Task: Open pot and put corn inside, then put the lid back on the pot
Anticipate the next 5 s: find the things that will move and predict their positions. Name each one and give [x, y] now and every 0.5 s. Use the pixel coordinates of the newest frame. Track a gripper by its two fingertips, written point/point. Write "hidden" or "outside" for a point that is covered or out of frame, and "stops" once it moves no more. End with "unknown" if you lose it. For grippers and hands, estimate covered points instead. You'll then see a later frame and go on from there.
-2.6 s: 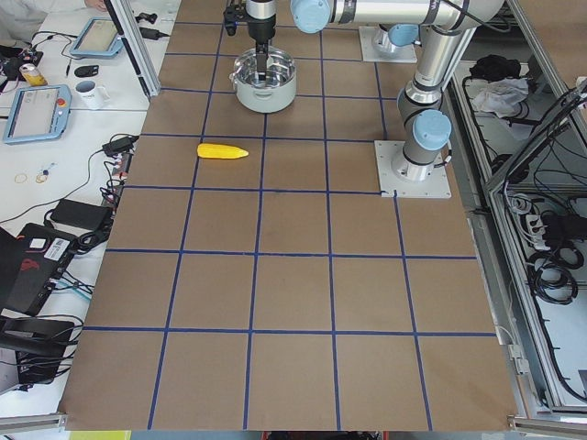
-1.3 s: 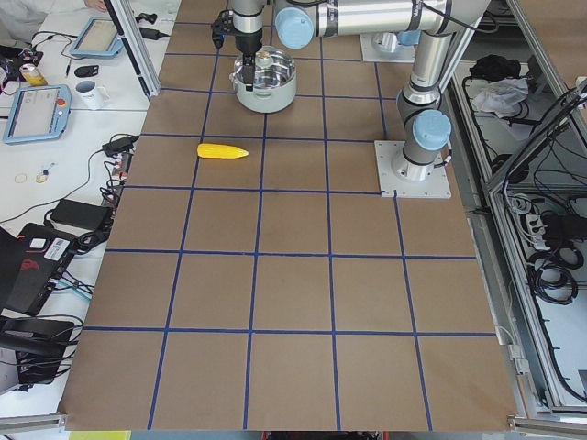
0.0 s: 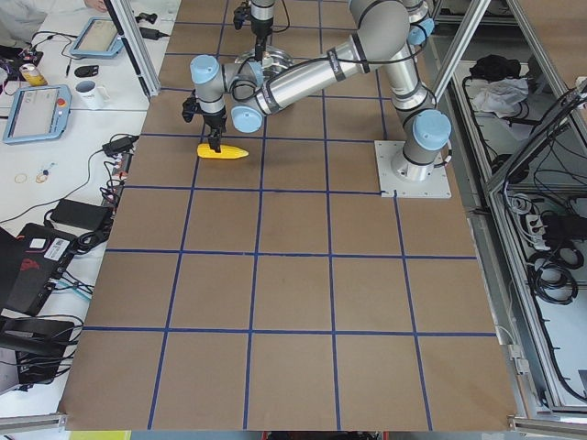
yellow corn cob: [222, 151] [222, 151] [222, 151] [222, 136] [222, 116] [229, 83] [249, 65] [262, 58] [265, 67] [269, 75] [267, 80]
robot's left gripper: [219, 153]/[223, 134] [218, 161]/[222, 142] [221, 165]/[224, 147] [222, 162]/[223, 153] [220, 145]/[220, 136] [230, 89]/[230, 83] [251, 57]/[251, 51] [267, 72]/[266, 67] [271, 81]/[271, 75] [271, 84]/[271, 78] [271, 81]/[270, 65]
robot's right gripper: [260, 67]/[264, 53] [263, 66]/[265, 58] [264, 60]/[266, 52] [262, 17]/[263, 11] outside outside stops

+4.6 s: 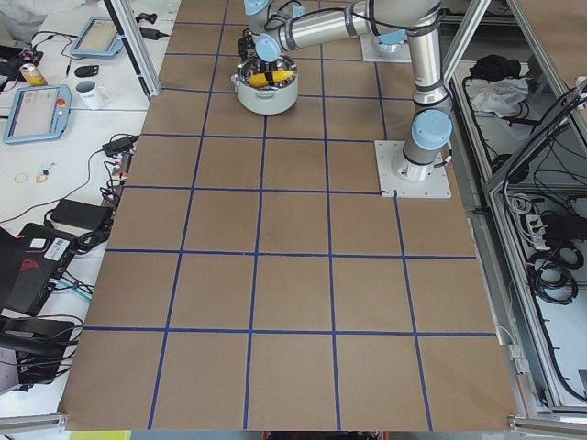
glass pot lid: hidden hidden hidden [265, 21] [266, 47] [267, 64] stops
robot's left gripper: [271, 84]/[271, 76] [269, 78]/[267, 62] [250, 76]/[249, 59] [246, 69]/[245, 52] [251, 60]/[249, 43] [248, 62]/[252, 45] [255, 71]/[259, 54] [258, 73]/[260, 56] stops
robot's right gripper: outside outside outside [258, 18]/[260, 11] [258, 53]/[260, 47] [265, 61]/[267, 55] stops

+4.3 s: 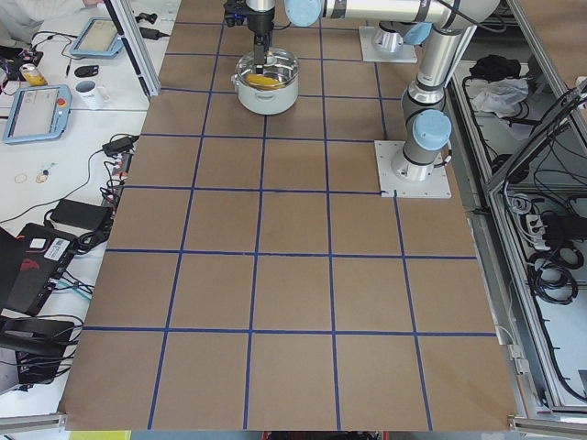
robot's right gripper: [265, 64]/[267, 57] [265, 64]/[267, 57] [264, 63]/[266, 56] [262, 63]/[264, 54] [258, 32]/[260, 22] outside outside outside stops

